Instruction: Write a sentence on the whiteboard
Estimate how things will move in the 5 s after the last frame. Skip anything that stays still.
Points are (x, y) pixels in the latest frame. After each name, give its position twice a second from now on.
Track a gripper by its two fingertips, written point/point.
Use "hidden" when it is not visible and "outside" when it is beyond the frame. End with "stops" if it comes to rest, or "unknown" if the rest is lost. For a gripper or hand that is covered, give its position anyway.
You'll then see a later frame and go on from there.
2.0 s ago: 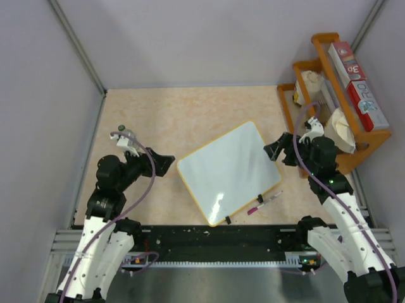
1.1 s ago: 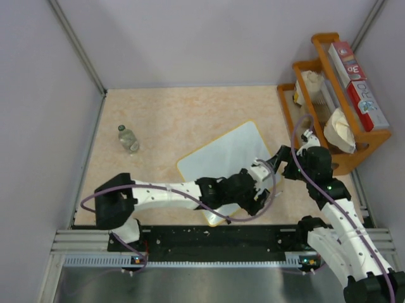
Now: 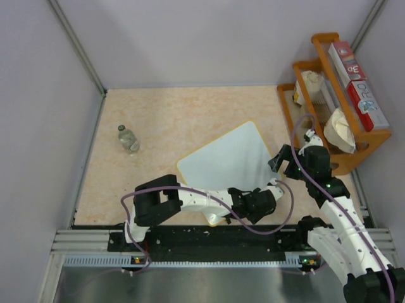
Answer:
white marker with magenta cap: hidden hidden hidden (223, 195) hidden hidden hidden hidden hidden (240, 166) (248, 162)
robot's left gripper: (252, 208)/(258, 215) (257, 214)/(257, 214) (251, 201)/(251, 201) (208, 203)/(208, 203) (203, 216)/(203, 216) (205, 218)/(205, 218) (205, 219)/(205, 219) (199, 204)/(206, 225) (188, 173)/(208, 192) (207, 163)/(227, 175) (244, 164)/(255, 172)
robot's right gripper: (270, 162)/(289, 167) (270, 162)/(289, 168) (267, 155)/(285, 152) (251, 179)/(257, 164) (229, 198)/(228, 182) (223, 214)/(220, 202) (220, 217)/(219, 211) (220, 218)/(220, 217) (218, 192)/(219, 192) (242, 169)/(242, 169) (249, 166)/(249, 166)

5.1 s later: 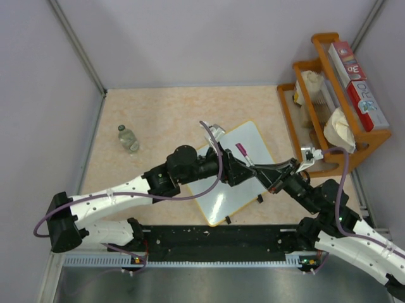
white marker with magenta cap: (250, 162) (251, 162) (247, 162) (236, 167) (226, 178) (224, 188) (227, 191) (228, 193) (229, 177) (249, 162) (258, 157)
robot's left gripper: (246, 164)/(256, 171) (249, 158)/(255, 163) (253, 160)/(253, 160) (236, 162)/(236, 162) (225, 179)/(225, 179) (226, 183)/(226, 183) (230, 188)/(230, 188) (210, 170)/(220, 187) (200, 159)/(215, 174) (237, 166)/(247, 177) (263, 179)/(263, 179)
robot's right gripper: (250, 166)/(250, 166) (249, 166)/(250, 166) (244, 173)/(252, 164) (244, 174)/(256, 161) (231, 182)/(243, 166) (225, 202)/(227, 180) (221, 197)/(221, 195) (221, 192)/(221, 192) (227, 177)/(228, 177) (247, 161)/(247, 161) (255, 157)/(256, 157)

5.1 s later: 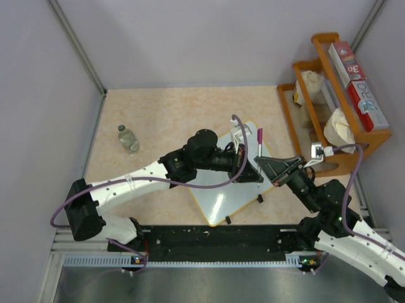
white marker with magenta cap: (259, 156) (246, 157) (236, 174) (236, 180) (244, 181) (255, 178) (258, 167) (252, 166) (248, 173) stops
robot's left gripper: (263, 179)/(263, 179) (248, 178)/(248, 179) (232, 195)/(232, 195) (230, 202)/(230, 202) (232, 206)/(232, 206) (227, 181)/(233, 200) (249, 186)/(249, 186) (239, 183)/(240, 184) (235, 193)/(236, 194) stops
robot's right gripper: (256, 157)/(256, 157) (251, 164)/(263, 154) (231, 188)/(235, 173) (230, 193)/(229, 183) (228, 189)/(228, 188) (245, 178)/(245, 177) (247, 169)/(247, 168) (242, 177)/(248, 163) (236, 187)/(236, 177) (234, 183)/(234, 180) (234, 182)/(234, 181)

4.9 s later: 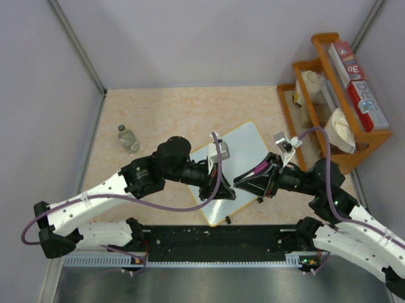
yellow-framed whiteboard: (230, 172) (230, 172) (230, 172) (230, 172) (231, 171) (237, 168) (236, 169) (229, 173) stops
white marker with magenta cap: (249, 175) (247, 175) (244, 171) (250, 157) (250, 157) (251, 157) (252, 157) (251, 157) (241, 158) stops
robot's left gripper: (235, 195)/(235, 196) (231, 187)/(234, 201) (189, 156)/(207, 164) (171, 171)/(187, 170) (191, 174)/(194, 175) (199, 169)/(199, 169) (197, 169)/(198, 169) (191, 178)/(191, 178) (190, 177)/(191, 177) (172, 174)/(186, 175) (181, 176)/(189, 177)
robot's right gripper: (233, 182)/(233, 180) (233, 180)/(233, 179) (237, 172)/(238, 171) (244, 157)/(244, 157) (243, 157)/(243, 157) (244, 157)/(245, 157) (246, 158)/(246, 157) (246, 157)/(247, 156) (233, 158)/(234, 157) stops

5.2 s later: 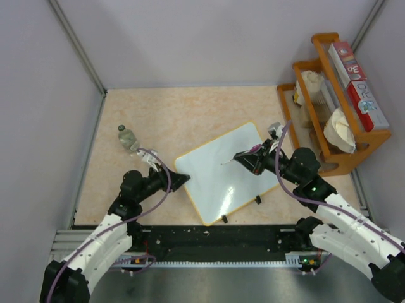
white marker with magenta cap: (242, 155) (239, 155) (227, 155) (216, 150) (212, 145) (214, 148) (217, 153) (218, 151) (218, 146) stops
robot's right gripper: (235, 156)/(235, 155) (235, 155)/(235, 154) (220, 159)/(221, 158) (209, 148)/(210, 147) (206, 144)/(207, 144) (207, 147)/(208, 146) (211, 155)/(212, 154) (212, 152)/(213, 151) (213, 143)/(214, 143) stops

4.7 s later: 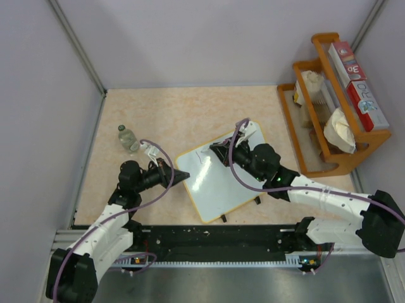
white marker with magenta cap: (216, 145) (216, 147) (216, 150) (218, 153) (220, 153) (221, 148) stops
robot's right gripper: (211, 145)/(213, 144) (210, 146)/(212, 145) (211, 150)/(212, 149) (213, 152)/(214, 151) (216, 152)/(217, 151) (218, 146)/(219, 145) stops

